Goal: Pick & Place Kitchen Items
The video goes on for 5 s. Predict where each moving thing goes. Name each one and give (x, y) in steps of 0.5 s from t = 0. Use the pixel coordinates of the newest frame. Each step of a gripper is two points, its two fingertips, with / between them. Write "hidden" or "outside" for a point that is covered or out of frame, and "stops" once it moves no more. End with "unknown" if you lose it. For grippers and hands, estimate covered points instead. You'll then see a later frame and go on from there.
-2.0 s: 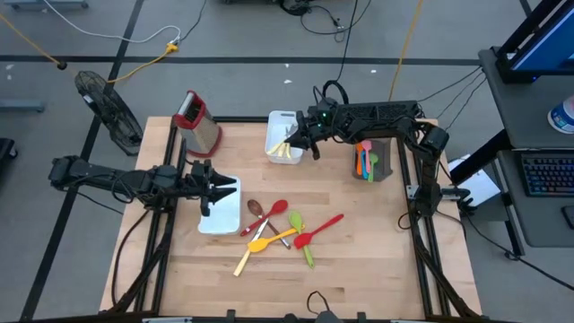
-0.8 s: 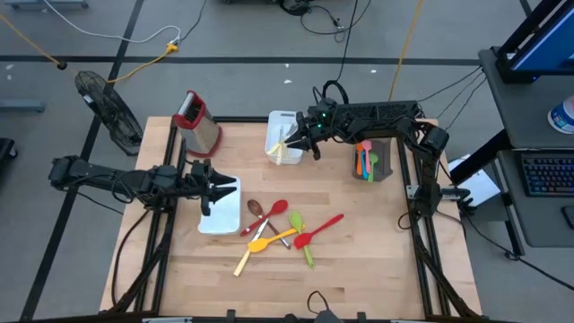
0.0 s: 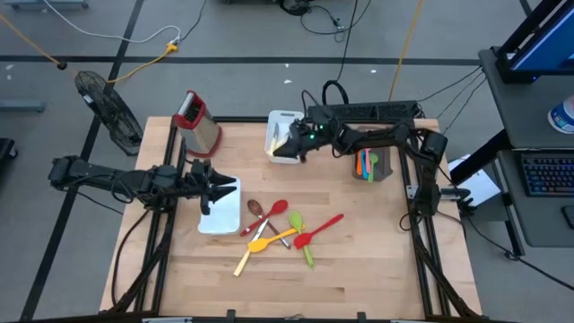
robot's left gripper: (236, 180)/(236, 187) (236, 180)/(236, 187) (235, 174)/(235, 180) (239, 181)/(240, 189) (254, 209)/(257, 216) (257, 240)/(262, 246) (255, 256)/(261, 260) (250, 263)/(257, 267) (246, 265)/(253, 268) (239, 264)/(247, 267) (238, 259)/(246, 262)
robot's right gripper: (272, 152)/(273, 153) (273, 173)/(273, 173) (301, 172)/(301, 172) (328, 174)/(328, 174) (348, 181)/(348, 181) (354, 182)/(354, 182) (364, 176)/(364, 176) stops

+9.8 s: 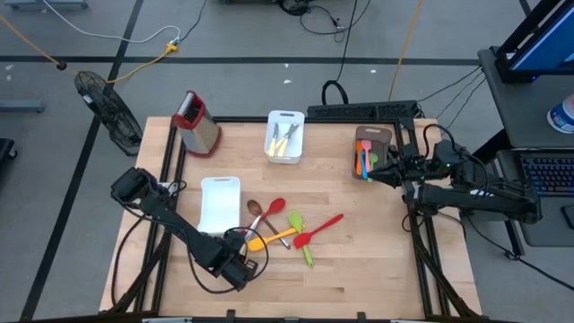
cream-handled knife: (244, 245) (246, 239) (273, 211) (280, 187) (287, 163) (293, 144) (291, 143) (288, 141) (288, 140) stops
robot's left gripper: (235, 259)/(237, 260) (240, 254)/(242, 255) (271, 223)/(273, 224) (299, 177)/(301, 177) (298, 150)/(299, 149) (293, 157)/(295, 156) (293, 155)/(295, 154) (290, 152)/(292, 150) (286, 149)/(291, 145) (288, 150)/(294, 146) (293, 187)/(298, 189)

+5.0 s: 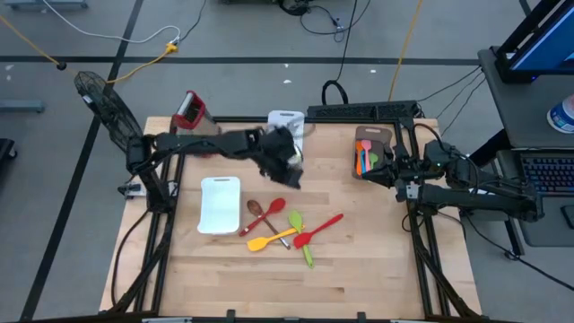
robot's left gripper: (293, 187)/(298, 189) (278, 213)/(283, 218) (281, 216)/(286, 222) (283, 220)/(287, 228) (300, 230)/(304, 237) (282, 205)/(287, 213) (250, 195)/(253, 203) (230, 191)/(232, 199) (226, 193)/(228, 201) (225, 197)/(227, 205) (225, 198)/(227, 206)
robot's right gripper: (362, 177)/(362, 177) (361, 178)/(361, 178) (361, 178)/(361, 178) (361, 178)/(361, 178) (359, 192)/(359, 192) (339, 206)/(339, 206) (323, 225)/(323, 224) (322, 233)/(319, 226) (322, 236)/(318, 227) (316, 237)/(312, 228) (315, 232)/(314, 230)

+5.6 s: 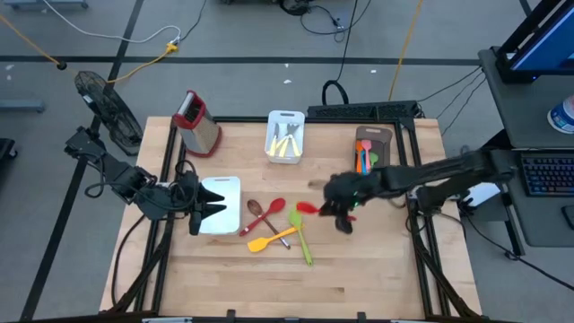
red silicone spatula: (325, 212) (348, 175) (359, 166) (371, 158) (374, 158) stops
robot's left gripper: (225, 198)/(227, 206) (225, 198)/(227, 206) (225, 198)/(227, 206) (225, 198)/(227, 206) (225, 198)/(227, 207) (225, 198)/(227, 207) (225, 199)/(226, 208) (237, 210)/(238, 220) (247, 219)/(249, 227) (253, 210)/(255, 219) (259, 215)/(262, 224)
robot's right gripper: (319, 215)/(319, 214) (342, 173)/(343, 172) (360, 157)/(361, 158) (367, 156)/(368, 156) (373, 157)/(376, 158) (373, 156)/(377, 158) (372, 150)/(376, 152) (378, 137)/(380, 137) (394, 140)/(395, 138) (392, 154)/(393, 151) (382, 157)/(383, 154)

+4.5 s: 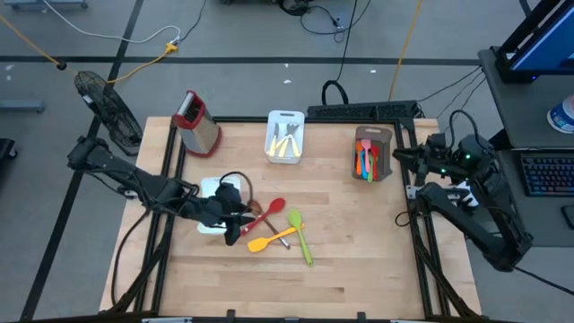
robot's left gripper: (253, 210)/(255, 219) (259, 215)/(262, 224) (271, 225)/(272, 234) (274, 232)/(276, 240) (274, 231)/(277, 240) (272, 234)/(275, 243) (268, 232)/(271, 240) (267, 232)/(270, 240) (267, 232)/(270, 240) (267, 235)/(270, 242) (267, 237)/(268, 238)
robot's right gripper: (392, 154)/(393, 151) (382, 157)/(383, 154) (379, 161)/(379, 158) (379, 165)/(379, 163) stops

